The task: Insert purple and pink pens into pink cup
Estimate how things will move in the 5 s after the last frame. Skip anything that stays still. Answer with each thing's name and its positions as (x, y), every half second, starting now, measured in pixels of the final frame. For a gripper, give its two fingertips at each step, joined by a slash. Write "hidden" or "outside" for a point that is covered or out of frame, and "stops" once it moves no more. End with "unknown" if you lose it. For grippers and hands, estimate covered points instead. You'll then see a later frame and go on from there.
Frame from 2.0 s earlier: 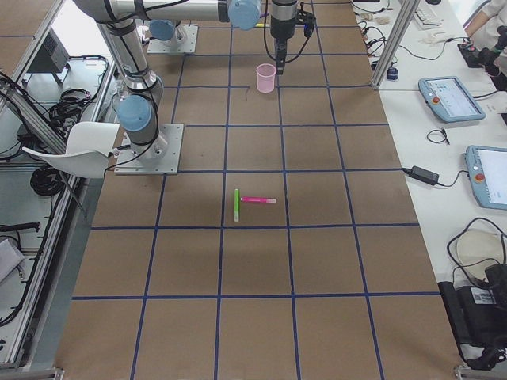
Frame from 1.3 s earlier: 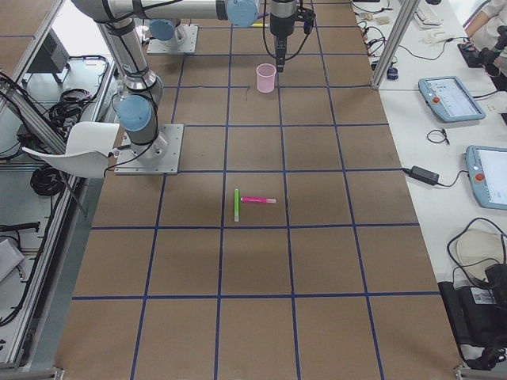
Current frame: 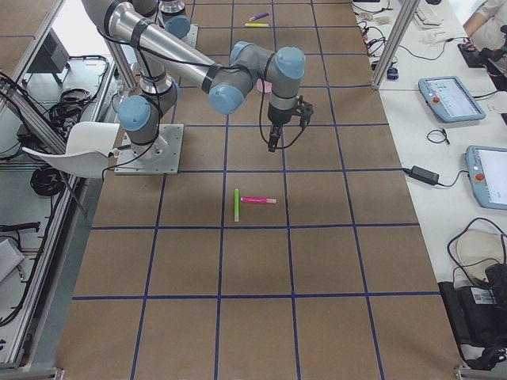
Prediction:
pink pen: (258, 200) (258, 200) (258, 200) (258, 200) (259, 200) (260, 200) (269, 182) (283, 151) (279, 114) (274, 76) hidden
right gripper: (272, 151)/(273, 145) (257, 180)/(257, 173) (247, 201)/(248, 194) (247, 207)/(248, 200) (248, 205)/(248, 200) (248, 203)/(248, 200) (256, 184)/(257, 180) (270, 153)/(271, 149) (270, 113)/(271, 109) (270, 73)/(270, 70) (269, 59)/(269, 56)

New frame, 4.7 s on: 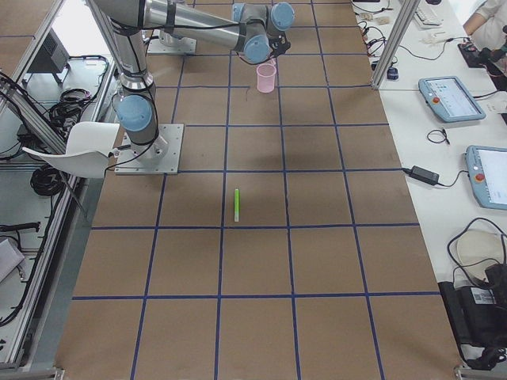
pink pen: (273, 60) hidden hidden hidden hidden (265, 75) stops
right gripper: (270, 56)/(270, 53) (268, 61)/(268, 58) (266, 65)/(266, 62) (270, 68)/(270, 65) (278, 70)/(278, 66) (285, 72)/(285, 67) (286, 78)/(286, 73) (287, 84)/(287, 78) (287, 83)/(288, 78) (288, 80)/(288, 75) (288, 77)/(288, 73)

